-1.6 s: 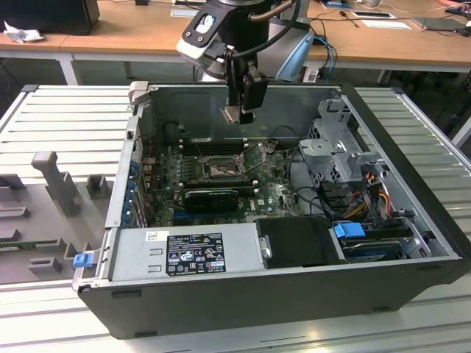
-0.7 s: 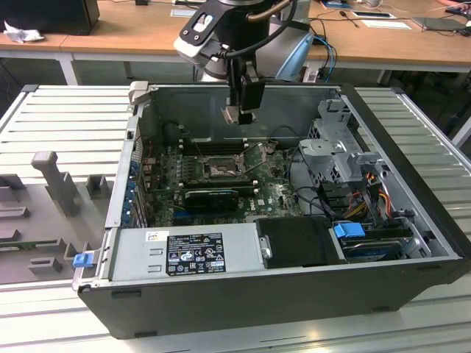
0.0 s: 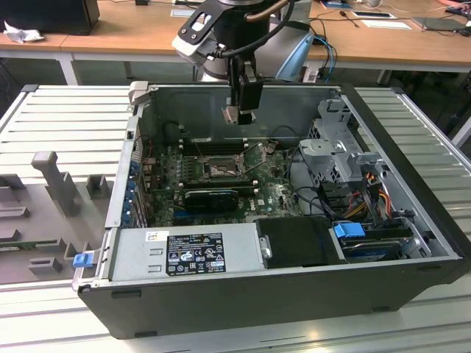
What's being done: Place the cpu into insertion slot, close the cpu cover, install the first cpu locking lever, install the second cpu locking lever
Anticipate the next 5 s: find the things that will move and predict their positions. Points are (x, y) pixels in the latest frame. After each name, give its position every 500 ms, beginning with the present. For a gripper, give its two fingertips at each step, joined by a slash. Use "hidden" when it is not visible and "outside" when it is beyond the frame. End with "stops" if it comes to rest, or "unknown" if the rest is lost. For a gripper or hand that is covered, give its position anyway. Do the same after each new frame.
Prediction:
silver CPU chip: (238, 115) (239, 115) (239, 115) (239, 115) (239, 115) (239, 115) (239, 118) (239, 121) (239, 124) (237, 128) (235, 132)
gripper: (244, 124)/(238, 109) (243, 125)/(239, 109) (243, 125)/(239, 109) (243, 125)/(240, 109) (243, 125)/(240, 109) (242, 125)/(240, 110) (242, 128)/(240, 112) (242, 132)/(240, 116) (241, 135)/(239, 119) (241, 138)/(239, 122) (238, 142)/(237, 126)

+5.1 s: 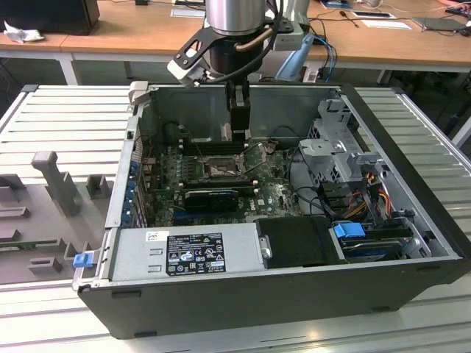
silver CPU chip: (235, 132) (235, 135) (235, 137) (235, 139) (234, 141) (233, 144) (233, 147) (232, 150) (231, 152) stops
gripper: (238, 143)/(236, 127) (238, 145)/(236, 129) (237, 146)/(236, 130) (237, 149)/(236, 133) (237, 151)/(235, 135) (236, 154)/(235, 138) (235, 158)/(233, 142) (234, 161)/(233, 145) stops

